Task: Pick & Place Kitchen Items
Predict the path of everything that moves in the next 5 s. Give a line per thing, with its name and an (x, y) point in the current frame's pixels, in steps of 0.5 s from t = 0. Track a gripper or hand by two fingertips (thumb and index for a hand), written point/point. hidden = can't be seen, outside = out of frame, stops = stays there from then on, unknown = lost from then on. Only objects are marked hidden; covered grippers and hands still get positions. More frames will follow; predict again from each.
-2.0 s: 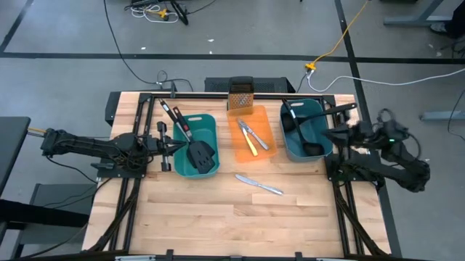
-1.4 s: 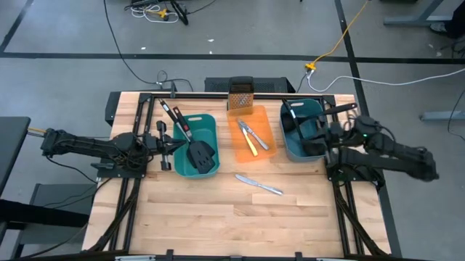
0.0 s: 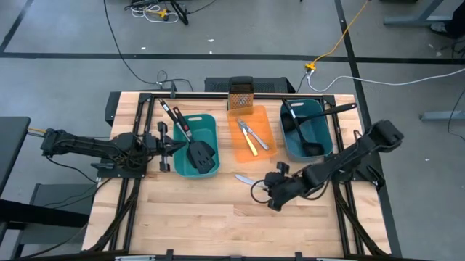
silver table knife: (259, 184) (259, 184) (259, 185) (259, 188) (259, 191) (258, 197) (258, 203) stops
robot's left gripper: (186, 143)/(186, 143) (186, 142)/(186, 143) (186, 143)/(186, 143) (186, 143)/(186, 143) (186, 143)/(186, 143) (186, 149)/(186, 149) (204, 169)/(204, 170) (230, 191)/(230, 191) (232, 204)/(232, 204) stops
robot's right gripper: (264, 190)/(265, 184) (265, 192)/(267, 186) (265, 188)/(266, 184) (265, 191)/(266, 186) (266, 199)/(266, 194) (267, 208)/(267, 203) (268, 209)/(267, 204) (269, 209)/(267, 204) (266, 209)/(265, 204) (261, 207)/(260, 202) (262, 206)/(261, 199)

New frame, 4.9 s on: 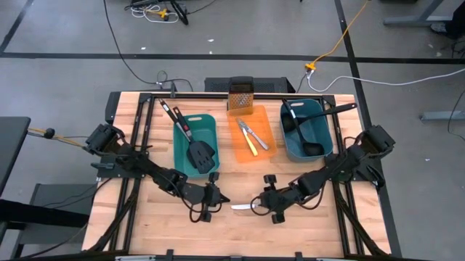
robot's left gripper: (230, 201)/(230, 201) (230, 202)/(230, 202) (222, 217)/(222, 217) (239, 212)/(239, 212) (239, 207)/(239, 207) (239, 208)/(239, 208) (237, 207)/(237, 207) (234, 205)/(234, 205) stops
robot's right gripper: (259, 206)/(258, 200) (273, 207)/(272, 199) (282, 211)/(281, 202) (287, 212)/(286, 203) (279, 208)/(279, 199) stops

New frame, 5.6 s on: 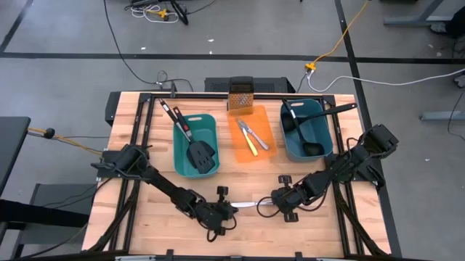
silver table knife: (256, 204) (257, 205) (255, 208) (252, 201) (252, 177) (256, 146) (269, 137) (273, 131) (270, 129) (266, 129) (260, 130)
robot's left gripper: (238, 209)/(238, 211) (229, 205)/(229, 207) (221, 203)/(221, 203) (203, 179)/(203, 179) (192, 160)/(192, 161) (193, 163)/(193, 164) (192, 159)/(192, 160) stops
robot's right gripper: (280, 205)/(279, 201) (281, 207)/(280, 203) (279, 207)/(279, 203) (275, 209)/(274, 204) (269, 187)/(270, 182) (266, 161)/(266, 156) (280, 148)/(280, 143) (282, 147)/(282, 143) (280, 135)/(282, 132) (277, 138)/(279, 135) (268, 139)/(270, 136)

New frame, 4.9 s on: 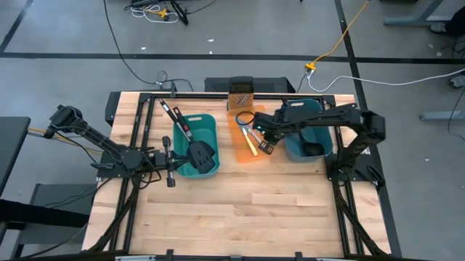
silver table knife: (262, 130) (255, 132) (252, 134) stops
robot's left gripper: (192, 157)/(192, 158) (192, 158)/(192, 158) (192, 158)/(192, 159) (192, 158)/(192, 158) (192, 157)/(192, 158) (189, 145)/(189, 145) (177, 138)/(177, 138) (173, 140)/(173, 140) (178, 142)/(178, 142) (179, 145)/(179, 145) (181, 147)/(181, 147)
robot's right gripper: (270, 139)/(272, 136) (263, 139)/(265, 136) (261, 142)/(263, 139) (262, 144)/(264, 142) (262, 145)/(265, 140) (259, 136)/(259, 130) (298, 135)/(298, 134) (312, 140)/(312, 140) (302, 142)/(302, 142) (298, 143)/(298, 143) (296, 143)/(296, 143)

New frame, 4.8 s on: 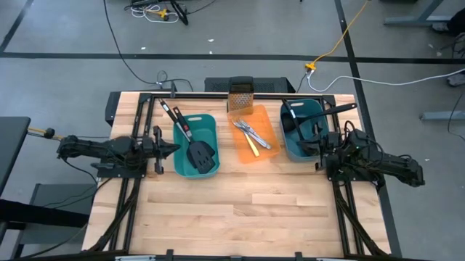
human hand: outside outside outside outside (451, 147)/(453, 153) (421, 118)/(421, 124) (389, 97)/(387, 105) (384, 95)/(384, 100) (375, 73)/(375, 79) (352, 66)/(353, 74) (315, 58)/(318, 66)
robot's right gripper: (297, 144)/(297, 143) (295, 142)/(295, 142) (296, 141)/(296, 140) (297, 135)/(297, 134) stops

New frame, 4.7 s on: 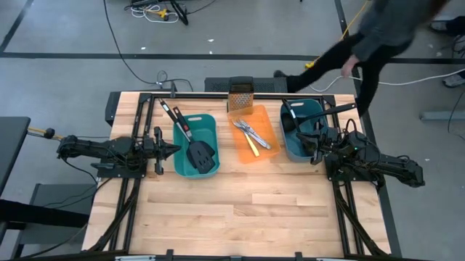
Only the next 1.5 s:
human hand: (342, 70)/(344, 78) (298, 50)/(300, 57) (253, 29)/(256, 36) (217, 13)/(220, 20)

